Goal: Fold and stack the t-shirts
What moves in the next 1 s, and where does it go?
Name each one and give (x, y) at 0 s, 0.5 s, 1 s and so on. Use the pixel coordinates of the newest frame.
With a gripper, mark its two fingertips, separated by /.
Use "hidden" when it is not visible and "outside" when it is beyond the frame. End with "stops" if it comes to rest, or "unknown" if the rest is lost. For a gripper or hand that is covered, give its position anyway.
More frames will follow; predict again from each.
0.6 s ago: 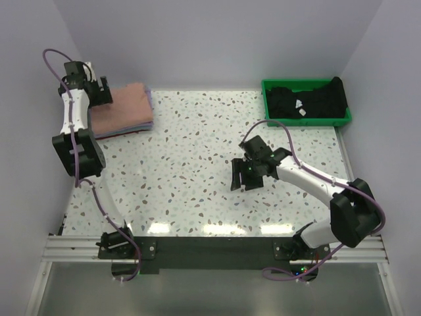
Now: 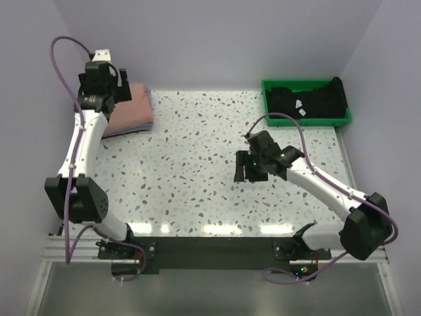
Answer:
robot's left gripper: (97, 96)/(123, 92) (155, 140)/(181, 143) (175, 164)/(200, 168)
robot's right gripper: (235, 180)/(249, 180) (241, 173)/(255, 173) (245, 174)/(259, 174)

